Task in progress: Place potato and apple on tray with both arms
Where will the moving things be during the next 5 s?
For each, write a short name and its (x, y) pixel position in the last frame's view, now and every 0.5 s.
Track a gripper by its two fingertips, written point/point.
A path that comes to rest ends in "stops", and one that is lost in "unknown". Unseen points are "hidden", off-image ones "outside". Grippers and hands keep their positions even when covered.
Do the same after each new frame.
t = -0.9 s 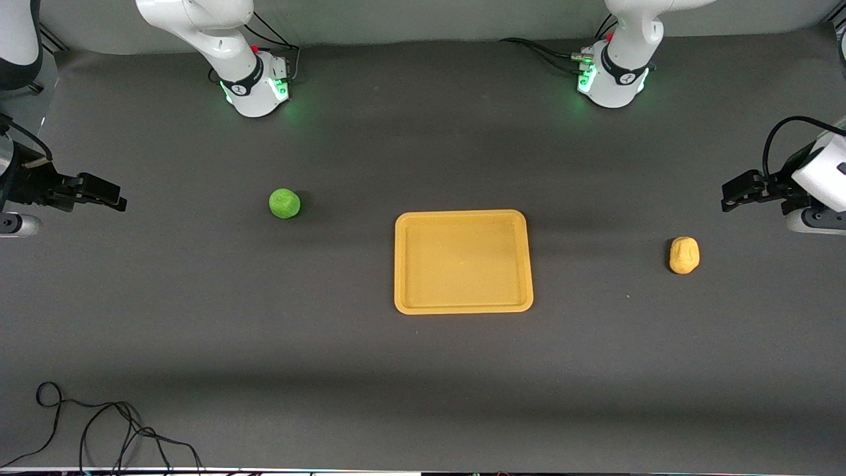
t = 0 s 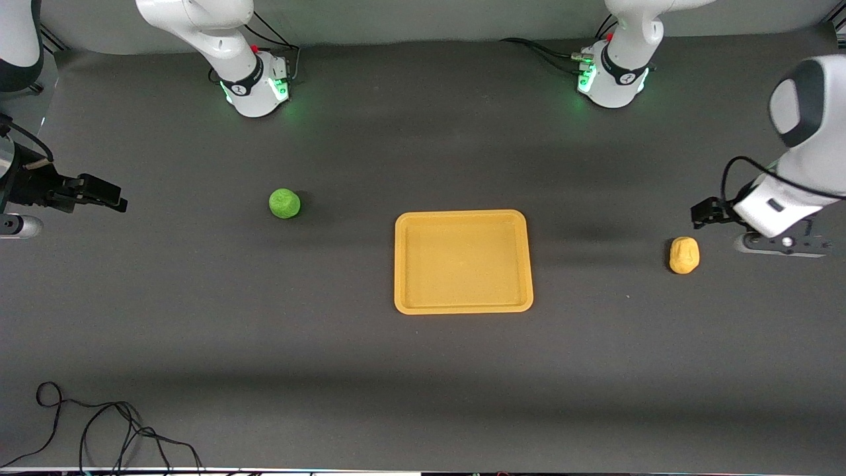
green apple: (284, 204) (284, 204) (284, 204) (284, 204) (284, 204) (284, 204) (284, 204) (284, 204) (281, 204) (264, 203) (238, 203)
yellow potato: (683, 255) (683, 255) (680, 262) (676, 270) (618, 265) (526, 253) (513, 260) stops
robot's left gripper: (698, 224)/(747, 227) (694, 217)/(734, 223) (667, 241)/(697, 247) (674, 251)/(694, 254) (597, 259)/(618, 260) (516, 242)/(537, 245) (503, 248)/(522, 250) (495, 252)/(523, 255) (565, 259)/(606, 261) (681, 234)/(730, 241) (727, 212)/(780, 220)
robot's right gripper: (76, 208)/(124, 207) (107, 206)/(156, 203) (177, 148)/(222, 145) (201, 144)/(243, 141) (242, 173)/(278, 172) (267, 197)/(299, 197) (268, 204)/(299, 204) (266, 204)/(297, 205) (271, 208)/(294, 209) (242, 200)/(269, 201) (202, 191)/(236, 192)

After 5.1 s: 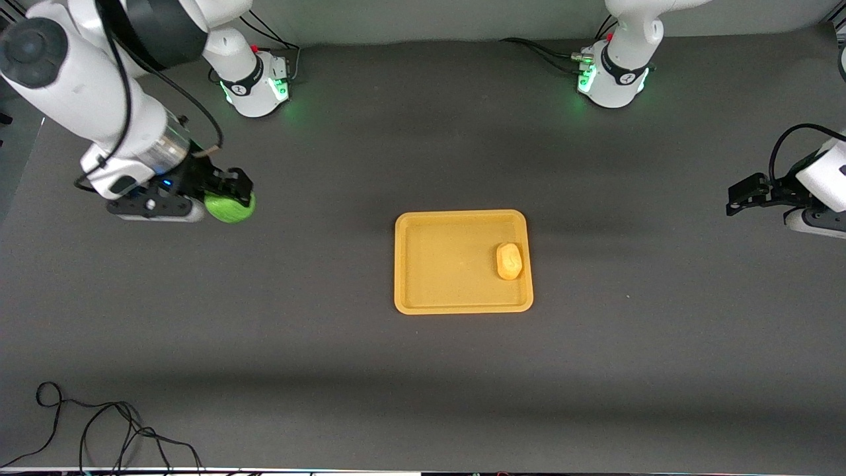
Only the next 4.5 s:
green apple: (230, 202) (371, 220) (440, 243) (454, 261) stops
robot's left gripper: (730, 212)/(783, 220) (735, 203)/(790, 213) (726, 198)/(781, 209) (727, 197)/(782, 208) (726, 197)/(780, 208) (715, 198)/(770, 209) (718, 199)/(773, 209) (719, 199)/(774, 209) (720, 196)/(774, 206) (722, 193)/(777, 203)
robot's right gripper: (217, 204)/(251, 205) (361, 229)/(394, 233) (435, 239)/(464, 244) (436, 265)/(462, 271) (443, 264)/(468, 268) (435, 262)/(472, 269) (357, 235)/(403, 245) (206, 225)/(254, 229) (95, 215)/(141, 218) (74, 217)/(122, 217)

